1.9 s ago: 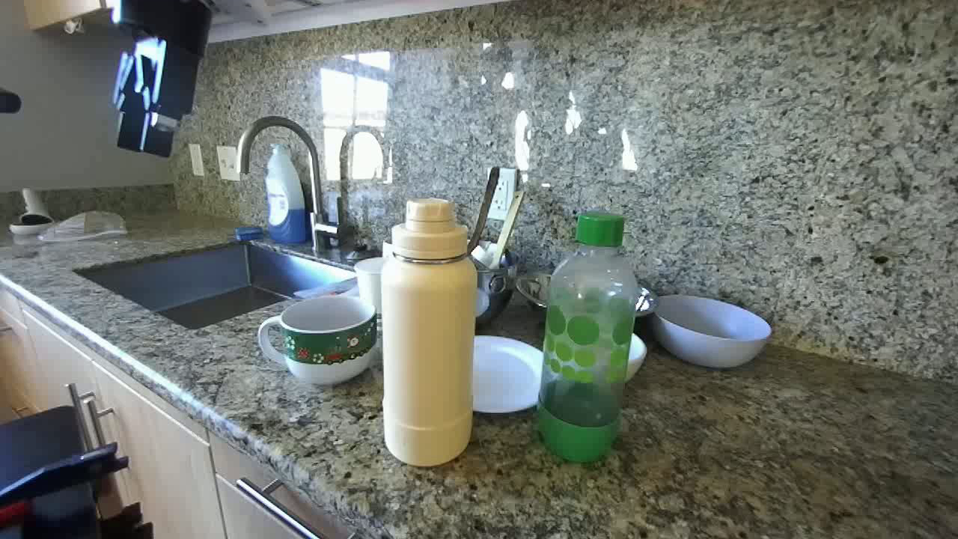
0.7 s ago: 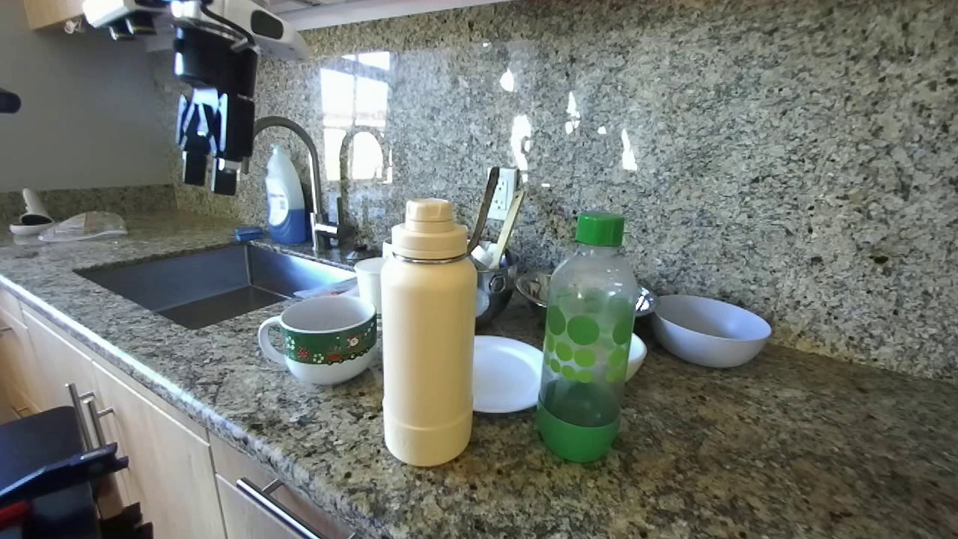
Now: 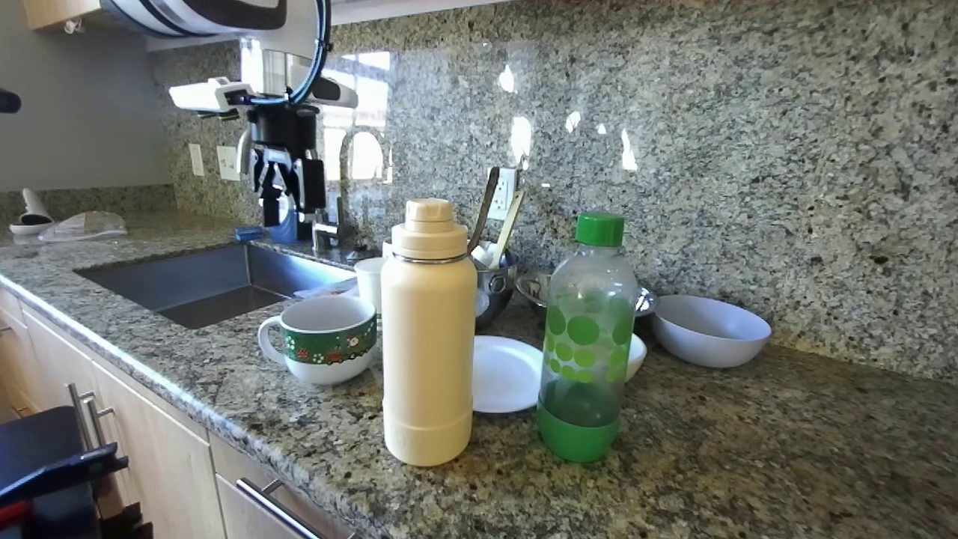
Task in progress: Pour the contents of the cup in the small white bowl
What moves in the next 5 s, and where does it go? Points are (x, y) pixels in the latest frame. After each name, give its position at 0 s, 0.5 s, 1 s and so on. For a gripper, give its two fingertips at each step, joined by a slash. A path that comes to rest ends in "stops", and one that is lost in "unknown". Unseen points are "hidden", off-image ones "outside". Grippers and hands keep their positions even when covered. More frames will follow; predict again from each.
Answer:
gripper: (305, 239)/(274, 225) (348, 246)/(315, 236) (397, 257)/(367, 244) (424, 268)/(396, 253) (422, 268)/(396, 252) (411, 270)/(387, 254) (394, 278)/(374, 261) (389, 287)/(370, 269) (391, 289)/(374, 272) (388, 290)/(380, 283) (386, 285)/(385, 285)

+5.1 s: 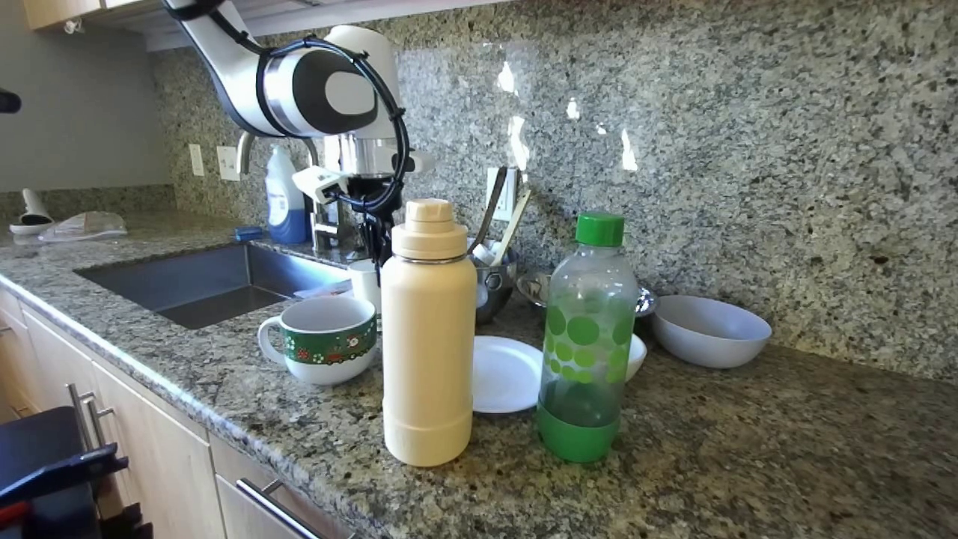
white paper cup with green stripe: (379, 295) (370, 259) (377, 230) (405, 211) (434, 192) (454, 189) (471, 192) (488, 194) (538, 197) (592, 212) (620, 241)
gripper: (386, 284)/(385, 284) (381, 256)/(380, 255) (380, 209)/(380, 209) (421, 180)/(420, 180) (451, 175)/(450, 174) (451, 173)/(451, 173) (455, 181)/(454, 180) (495, 181)/(494, 180) (546, 180)/(545, 180) (599, 193)/(599, 193) (625, 220)/(624, 219)

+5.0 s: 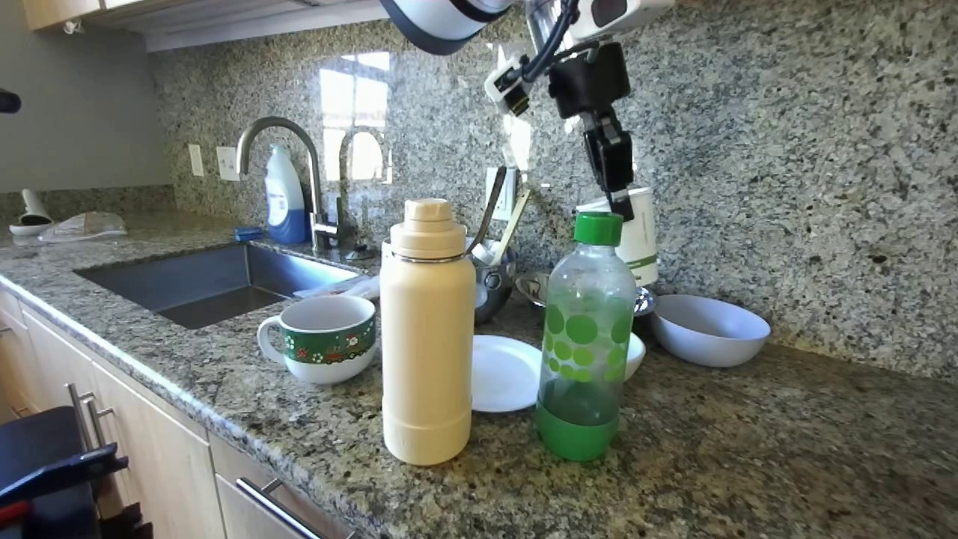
white paper cup with green stripe: (620, 241) (625, 277) (620, 294) (628, 300) (647, 300) (664, 299) (677, 296) (682, 285) (688, 275) (687, 268) (684, 260)
gripper: (625, 220)/(624, 219) (630, 255)/(629, 255) (618, 273)/(618, 273) (626, 275)/(625, 275) (639, 271)/(639, 271) (656, 267)/(655, 268) (668, 263)/(667, 264) (671, 250)/(670, 251) (677, 238)/(676, 240) (675, 234)/(674, 236) (667, 225)/(666, 227)

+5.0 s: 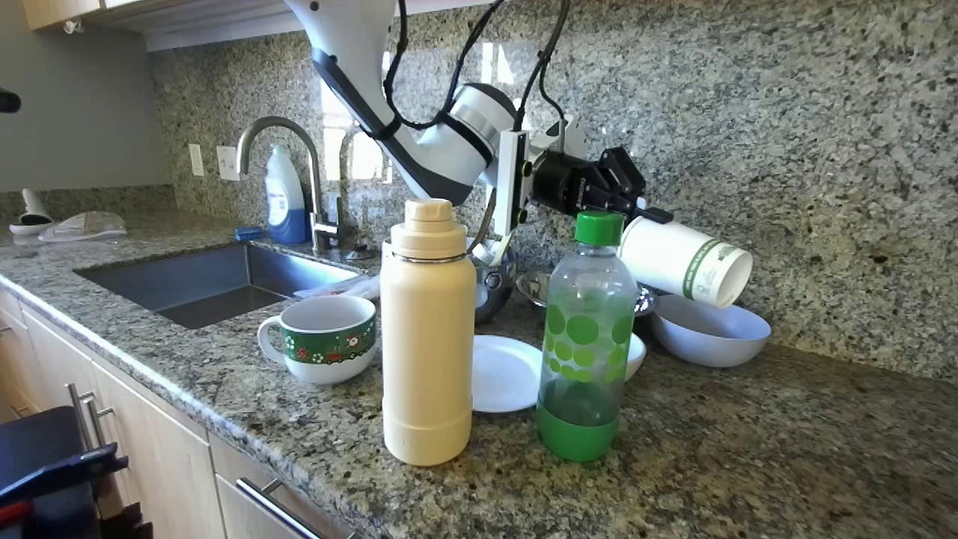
white paper cup with green stripe: (684, 260) (682, 253) (682, 245) (691, 228) (700, 212) (703, 205) (695, 222) (680, 261) (682, 268) (664, 254) (633, 234)
gripper: (667, 225)/(666, 227) (655, 218)/(655, 220) (658, 213)/(657, 215) (665, 199)/(664, 201) (673, 183)/(673, 185) (678, 175)/(677, 177) (670, 190)/(670, 192) (659, 229)/(658, 231) (675, 237)/(675, 239) (664, 231)/(663, 231) (633, 215)/(633, 216)

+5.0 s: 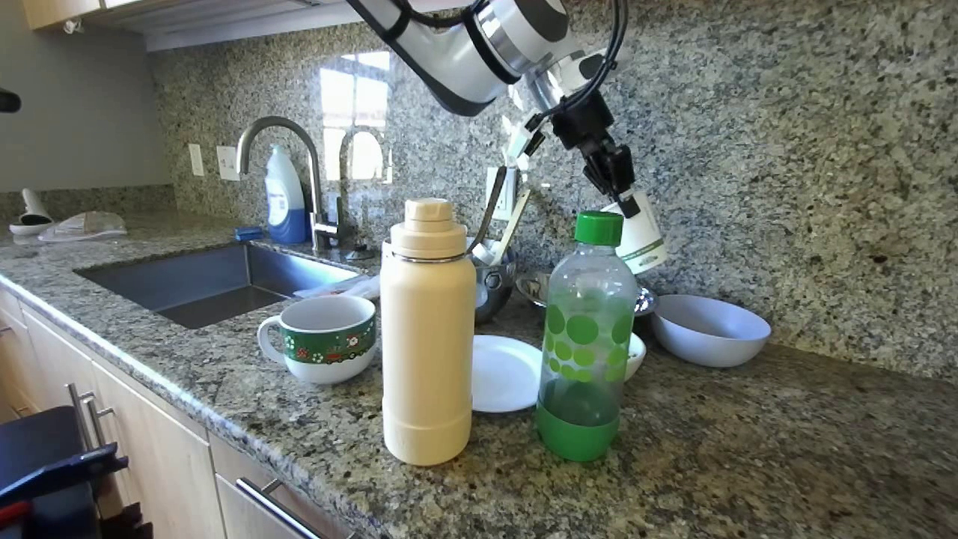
white paper cup with green stripe: (633, 234) (578, 217) (557, 222) (532, 218) (491, 212) (446, 215) (425, 220) (419, 213) (406, 222) (388, 239) (370, 257)
gripper: (633, 215)/(633, 216) (578, 208)/(578, 207) (561, 212)/(561, 211) (541, 207)/(541, 207) (503, 198)/(503, 198) (455, 203)/(454, 203) (437, 217)/(436, 216) (436, 210)/(435, 209) (430, 191)/(429, 190) (404, 212)/(404, 211) (387, 252)/(386, 252)

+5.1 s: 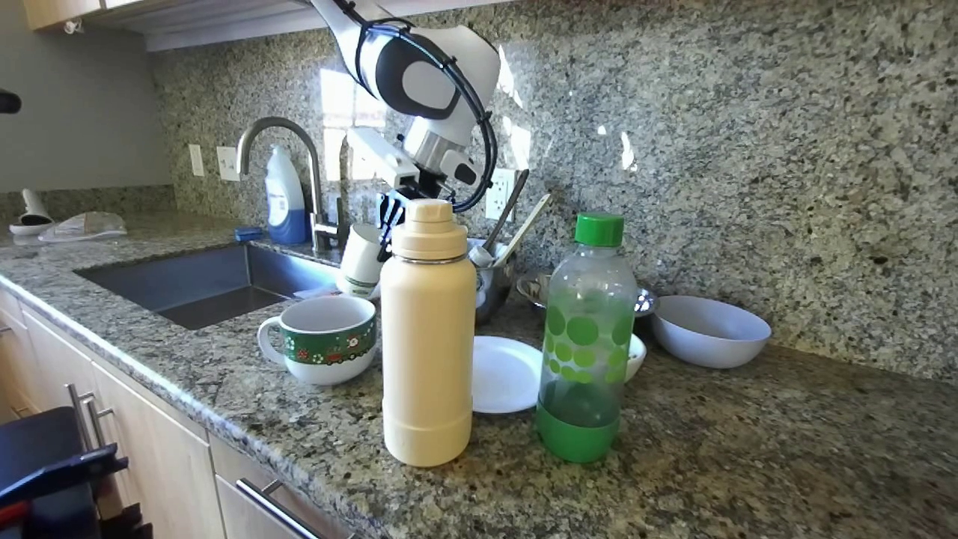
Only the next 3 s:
white paper cup with green stripe: (365, 262) (353, 281) (373, 291) stops
gripper: (384, 260)/(383, 259) (370, 278)/(370, 277) (389, 283)/(388, 282) (390, 288)/(386, 284) (396, 289)/(380, 274) (432, 249)/(411, 227) (479, 229)/(457, 207)

